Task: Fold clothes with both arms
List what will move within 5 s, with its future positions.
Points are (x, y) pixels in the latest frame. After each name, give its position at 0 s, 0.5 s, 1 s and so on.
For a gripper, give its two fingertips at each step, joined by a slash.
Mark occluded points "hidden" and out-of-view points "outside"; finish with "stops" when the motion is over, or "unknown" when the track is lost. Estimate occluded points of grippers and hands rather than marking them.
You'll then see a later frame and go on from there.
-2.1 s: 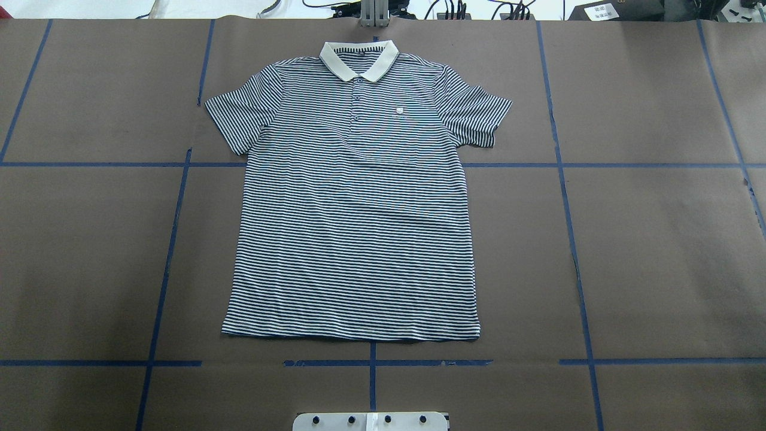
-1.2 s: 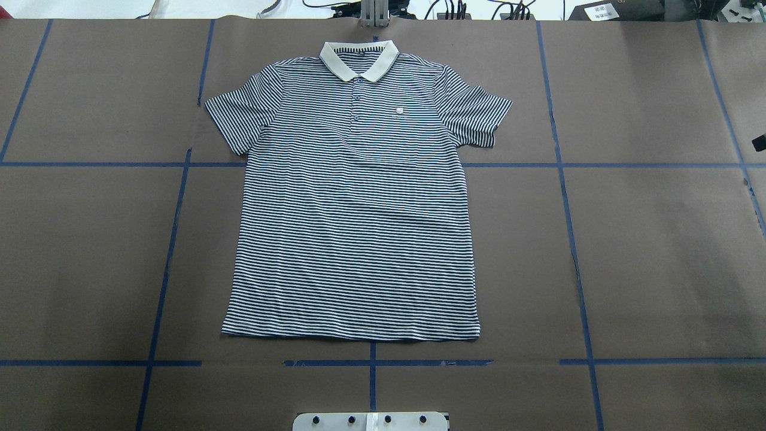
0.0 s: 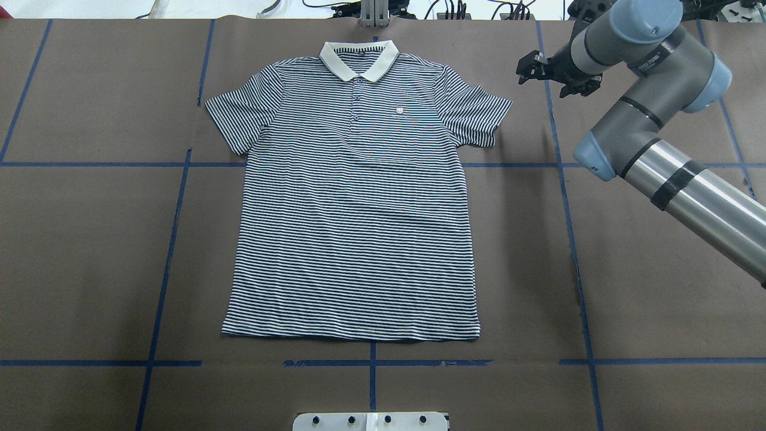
robot's left gripper: outside outside outside outside outside outside outside outside outside outside/(7, 116) (127, 105)/(162, 105)
robot's right gripper: (518, 85)/(555, 97) (496, 96)/(531, 107) (489, 102)/(520, 110) (495, 106)/(511, 111) (493, 102)/(493, 102) (455, 103)/(455, 103) (418, 105)/(418, 105) (407, 103)/(407, 103) (396, 98)/(410, 101) (376, 83)/(415, 93) (398, 94)/(438, 106)

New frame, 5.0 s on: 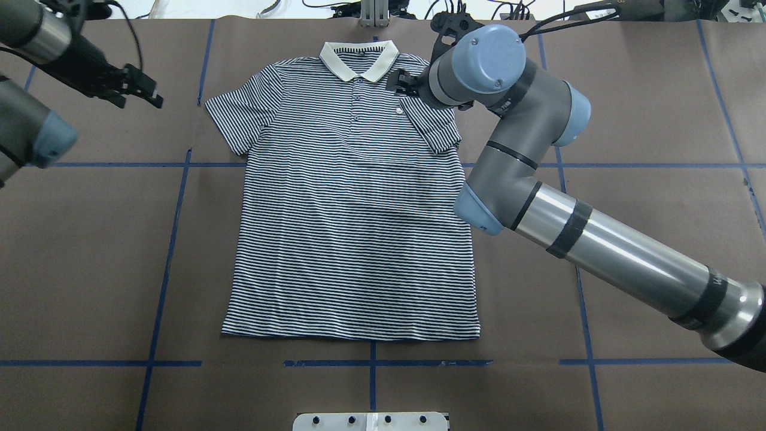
robot's left gripper: (122, 105)/(156, 105) (180, 99)/(213, 102) (196, 103)/(222, 107) (199, 104)/(219, 107) (205, 103)/(221, 106) (214, 104)/(214, 104) (235, 92)/(236, 92) (287, 105)/(288, 105) (296, 107)/(296, 107) (295, 103)/(296, 103) (298, 98)/(306, 97)
robot's right gripper: (396, 93)/(437, 105) (414, 105)/(456, 116) (419, 108)/(460, 119) (421, 110)/(462, 121) (422, 110)/(463, 122) (423, 112)/(464, 123) (422, 111)/(463, 122) (421, 111)/(462, 122) (420, 112)/(461, 124) (420, 112)/(461, 124) (424, 129)/(465, 142)

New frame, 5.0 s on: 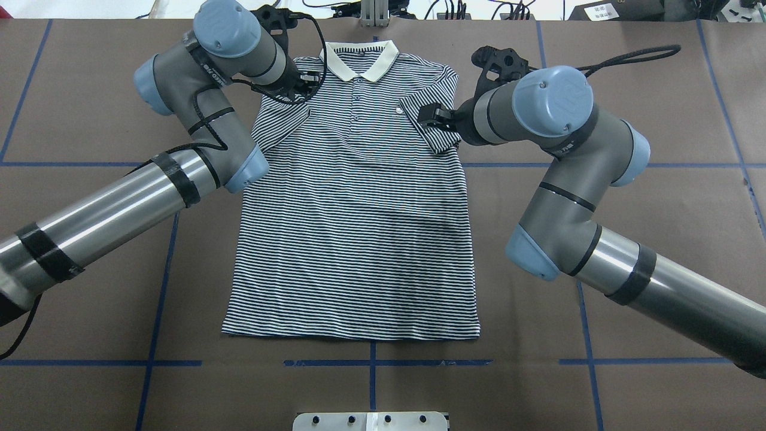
robot's left gripper: (298, 98)/(305, 97) (271, 119)/(302, 118) (262, 129)/(293, 127) (264, 131)/(294, 128) (262, 132)/(293, 129) (260, 133)/(290, 130) (231, 217)/(261, 209) (223, 304)/(250, 295) (226, 331)/(249, 324) (238, 333)/(241, 332) (252, 363)/(253, 363)
robot's right gripper: (424, 127)/(465, 140) (427, 207)/(468, 226) (440, 297)/(477, 321) (456, 316)/(488, 340) (469, 329)/(473, 333) (466, 332)/(467, 333) (476, 334)/(476, 334) (483, 335)/(483, 335) (483, 335)/(483, 335) (482, 335)/(482, 336) (496, 351)/(496, 351)

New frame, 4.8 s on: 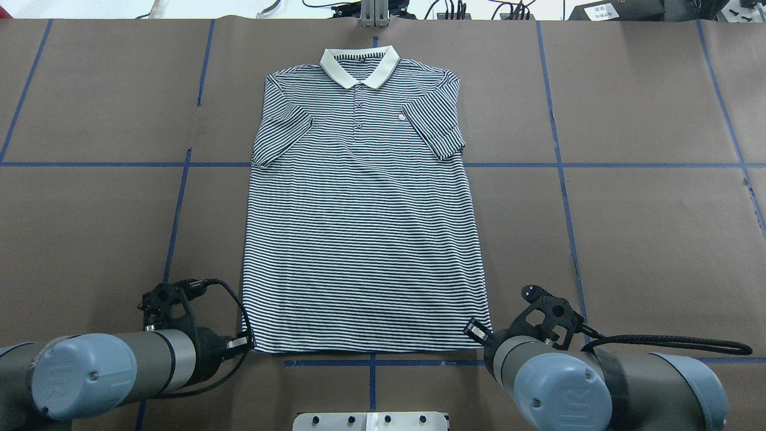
striped polo shirt: (363, 211) (366, 206) (369, 201) (367, 185) (363, 168) (361, 159) stops
robot's left gripper: (248, 344)/(249, 344) (255, 385)/(256, 385) (270, 288)/(271, 287) (265, 156)/(266, 156) (246, 119)/(247, 118) (248, 113)/(248, 113) (252, 111)/(252, 111) (252, 111)/(253, 110) (249, 111)/(260, 108) (249, 107)/(266, 103) (249, 107)/(266, 103)
robot's right gripper: (486, 340)/(486, 341) (514, 363)/(514, 364) (485, 269)/(486, 269) (477, 164)/(478, 164) (469, 111)/(469, 111) (461, 94)/(461, 94) (461, 94)/(461, 94) (459, 94)/(460, 94) (453, 90)/(463, 96) (452, 101)/(479, 119) (458, 112)/(487, 133)

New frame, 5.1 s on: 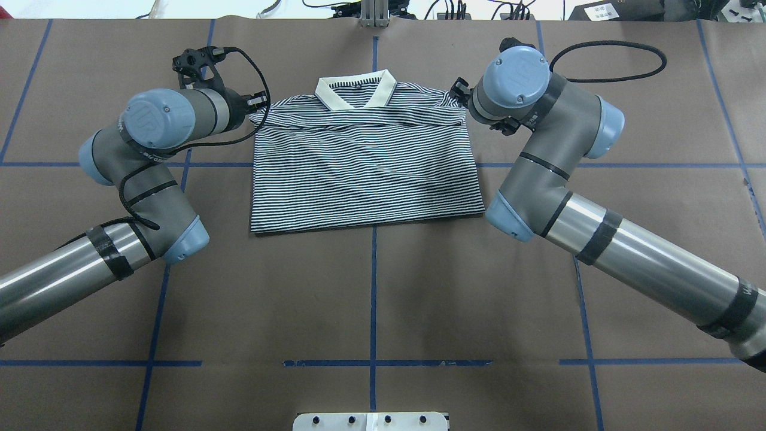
striped polo shirt: (361, 159) (361, 159) (361, 159) (361, 159) (361, 159) (361, 159) (361, 160) (386, 188) (447, 262) (466, 310) (466, 310)
robot's left gripper: (250, 108)/(266, 103) (248, 110)/(264, 105) (247, 111)/(263, 106) (248, 108)/(265, 103) (249, 107)/(265, 102) (249, 106)/(266, 101) (250, 105)/(266, 101) (252, 103)/(269, 98) (258, 97)/(275, 92) (268, 121)/(285, 114) (286, 206)/(306, 194)
robot's right gripper: (459, 106)/(488, 126) (447, 78)/(474, 98) (445, 148)/(472, 170) (456, 185)/(481, 206) (463, 191)/(487, 210) (467, 195)/(485, 210) (475, 203)/(475, 203) (499, 248)/(499, 248) (552, 375)/(552, 376) (549, 417)/(571, 429) (525, 277)/(570, 311)

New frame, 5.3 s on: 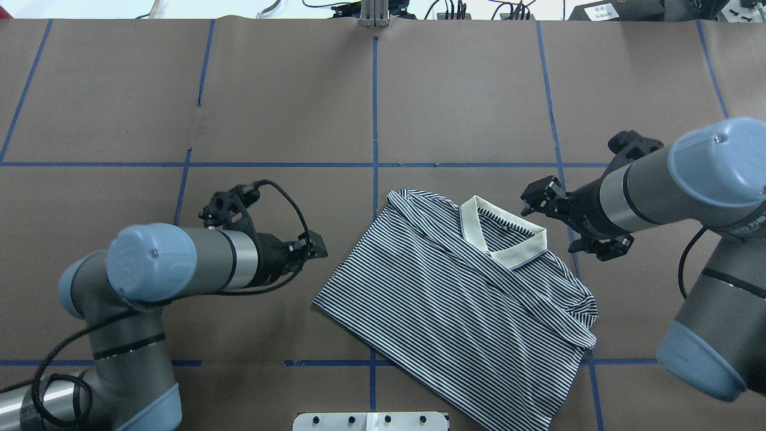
striped polo shirt: (466, 310) (466, 310) (466, 310) (466, 310) (465, 309) (451, 300) (438, 291) (396, 247) (355, 205) (339, 192) (339, 192)
robot's left gripper: (302, 264)/(325, 251) (305, 308)/(330, 297) (309, 303)/(333, 293) (310, 302)/(330, 294) (310, 301)/(325, 295) (314, 298)/(315, 297) (297, 257)/(298, 257) (283, 136)/(284, 136) (271, 78)/(272, 78) (255, 66)/(272, 62) (209, 95)/(227, 91)
robot's right gripper: (523, 215)/(564, 248) (527, 178)/(568, 209) (527, 177)/(568, 208) (527, 177)/(569, 208) (527, 177)/(568, 208) (527, 177)/(568, 208) (527, 177)/(568, 208) (526, 178)/(567, 209) (518, 174)/(558, 205) (464, 174)/(506, 202) (395, 200)/(439, 220)

